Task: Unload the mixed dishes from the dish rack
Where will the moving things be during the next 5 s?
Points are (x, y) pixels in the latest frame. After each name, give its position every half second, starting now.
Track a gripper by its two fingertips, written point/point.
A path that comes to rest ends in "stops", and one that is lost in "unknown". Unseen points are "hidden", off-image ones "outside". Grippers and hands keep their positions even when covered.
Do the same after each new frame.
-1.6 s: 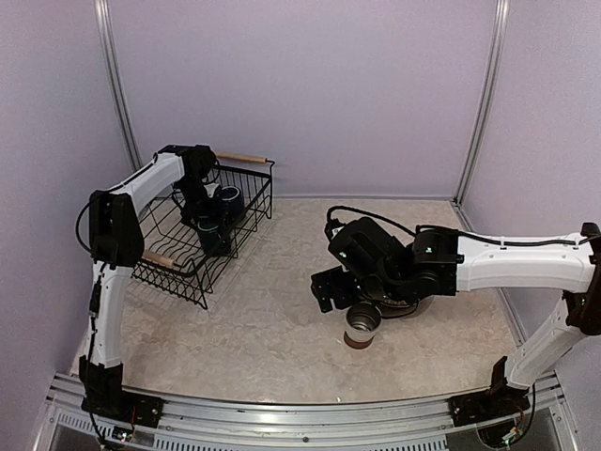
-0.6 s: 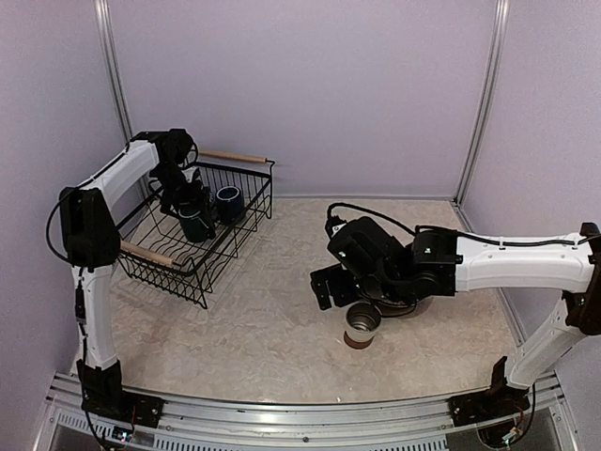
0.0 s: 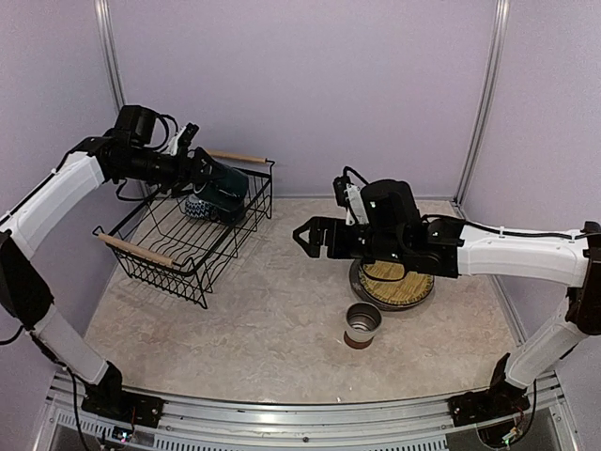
dark green mug: (223, 187) (243, 192) (259, 195) (264, 195) (282, 207) (346, 245) (411, 284) (427, 311) (416, 327) (408, 336) (405, 337)
robot's left gripper: (207, 186)/(225, 174) (235, 187)/(247, 182) (248, 195)/(256, 187) (254, 192)/(256, 184) (251, 192)/(260, 185) (236, 182)/(253, 177) (230, 182)/(251, 178) (231, 186)/(253, 182) (231, 187)/(253, 183) (231, 187)/(254, 183) (225, 185)/(251, 184)
robot's right gripper: (294, 235)/(329, 238) (270, 198)/(283, 208) (267, 191)/(270, 196) (267, 188)/(267, 189) (280, 200)/(281, 201) (337, 246)/(339, 246) (401, 281)/(403, 281) (412, 327)/(414, 327) (397, 337)/(399, 337) (386, 340)/(392, 339) (376, 335)/(400, 330)

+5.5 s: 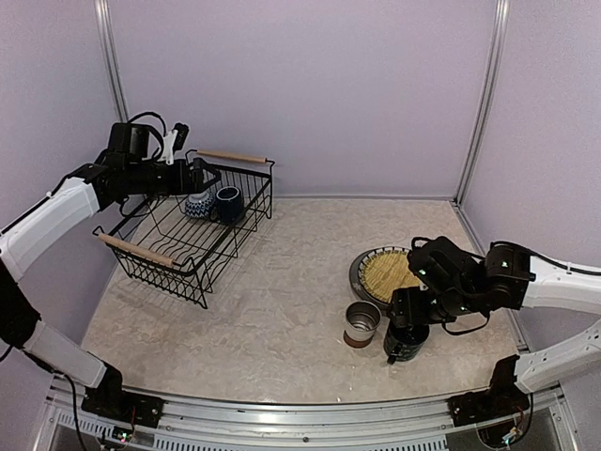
robot's left gripper: (193, 180)/(220, 177) (184, 180)/(202, 170) (194, 202)/(212, 196) (200, 199)/(217, 196) (206, 207)/(220, 206) (211, 205)/(221, 204) (218, 219)/(223, 219) (219, 223)/(227, 225) (216, 219)/(219, 219) (211, 201)/(214, 202) (211, 201)/(214, 201)
robot's right gripper: (387, 312)/(419, 310) (393, 300)/(424, 301) (390, 278)/(423, 281) (383, 271)/(416, 275) (381, 269)/(415, 273) (379, 268)/(413, 272) (378, 266)/(412, 271) (377, 265)/(410, 270) (373, 265)/(407, 270) (367, 266)/(400, 269) (363, 264)/(397, 268)

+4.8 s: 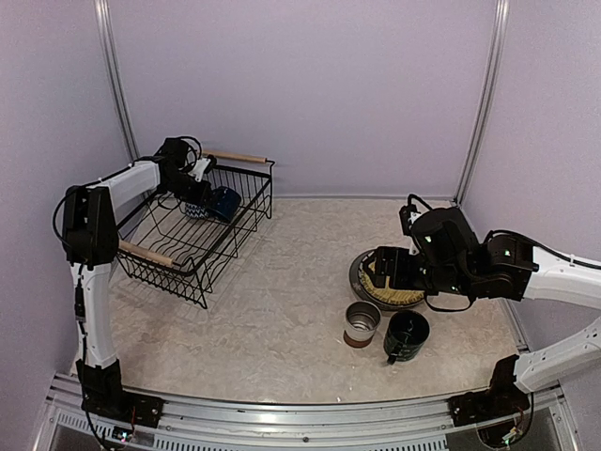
dark blue mug: (223, 204) (213, 208) (198, 203) (202, 183) (222, 182) (250, 205) (257, 211) (263, 217) (275, 232) (288, 251) (288, 278)
robot's left gripper: (211, 201)/(214, 201) (202, 204)/(206, 203) (187, 197)/(191, 196) (185, 176)/(188, 174) (201, 173)/(204, 170) (229, 198)/(231, 194) (238, 201)/(240, 197) (242, 206)/(244, 202) (236, 209)/(251, 184) (200, 175)/(222, 154) (160, 165)/(186, 151)
robot's right gripper: (364, 265)/(398, 268) (355, 269)/(389, 271) (345, 271)/(380, 270) (316, 256)/(354, 249) (274, 220)/(312, 204) (257, 214)/(292, 196) (269, 209)/(291, 199) (279, 203)/(283, 201) (290, 219)/(293, 218) (302, 233)/(305, 232) (302, 270)/(305, 269)

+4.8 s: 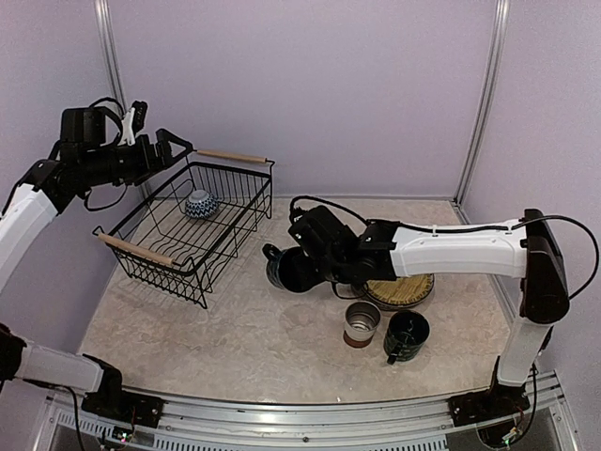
dark blue mug: (292, 269) (280, 297) (296, 315) (307, 327) (311, 330) stops
robot's left gripper: (166, 162)/(192, 147) (151, 160)/(176, 147) (151, 162)/(175, 149) (153, 163)/(177, 150) (153, 165)/(177, 151) (156, 171)/(180, 156) (159, 181)/(184, 167) (165, 197)/(194, 186) (171, 180)/(198, 176) (185, 191)/(202, 191) (194, 190)/(209, 189)
robot's right gripper: (304, 263)/(307, 261) (291, 294)/(294, 293) (310, 309)/(313, 307) (324, 324)/(326, 323) (321, 328)/(332, 321) (312, 321)/(338, 306) (308, 301)/(344, 285) (327, 291)/(367, 277) (338, 260)/(376, 252) (337, 262)/(375, 255) (333, 257)/(371, 252)

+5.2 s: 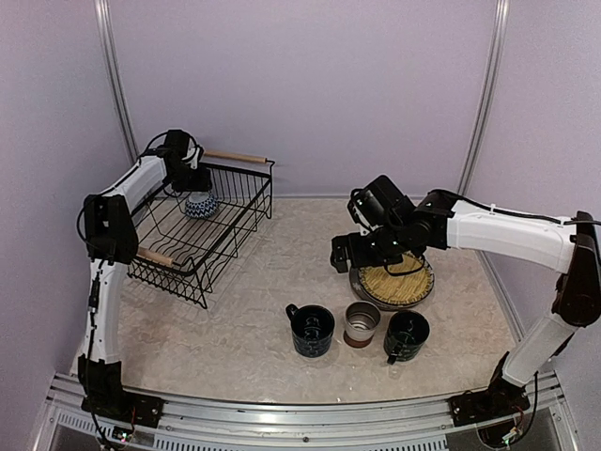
blue zigzag bowl with red interior: (201, 204) (201, 204) (202, 204) (203, 205) (202, 205) (199, 211) (204, 220) (198, 225) (189, 218) (194, 205) (207, 188)
robot's left gripper: (194, 188)/(211, 188) (188, 193)/(213, 193) (191, 197)/(210, 196) (191, 195)/(211, 195) (196, 192)/(209, 192) (193, 198)/(206, 198) (197, 206)/(210, 206) (189, 213)/(202, 211) (179, 207)/(193, 202) (176, 193)/(188, 185) (184, 174)/(195, 165)
robot's right gripper: (333, 260)/(372, 256) (332, 262)/(370, 258) (329, 265)/(367, 261) (328, 265)/(367, 261) (325, 266)/(364, 262) (324, 269)/(362, 265) (328, 273)/(365, 269) (326, 272)/(363, 267) (321, 267)/(357, 264) (308, 253)/(344, 253) (289, 216)/(316, 227)

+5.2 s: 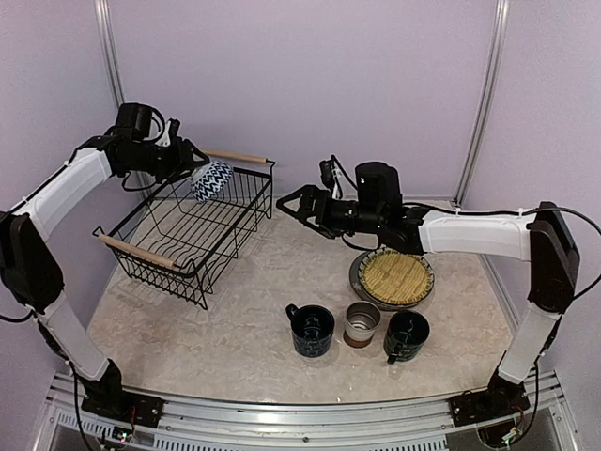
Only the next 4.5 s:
blue zigzag bowl with red interior: (212, 181) (238, 195) (265, 229) (300, 272) (318, 291) (317, 294) (315, 295) (315, 284) (320, 279) (324, 273)
robot's left gripper: (196, 170)/(208, 161) (224, 179)/(236, 170) (236, 181)/(247, 173) (240, 177)/(248, 171) (244, 211)/(266, 201) (275, 253)/(298, 245) (275, 263)/(299, 256) (254, 246)/(278, 237) (234, 205)/(260, 199) (145, 122)/(177, 117)
robot's right gripper: (277, 204)/(299, 219) (259, 176)/(266, 199) (264, 172)/(260, 192) (267, 187)/(265, 195) (288, 215)/(307, 223) (324, 276)/(349, 272) (331, 295)/(335, 294) (335, 272)/(338, 272) (331, 241)/(363, 236) (403, 153)/(441, 155)

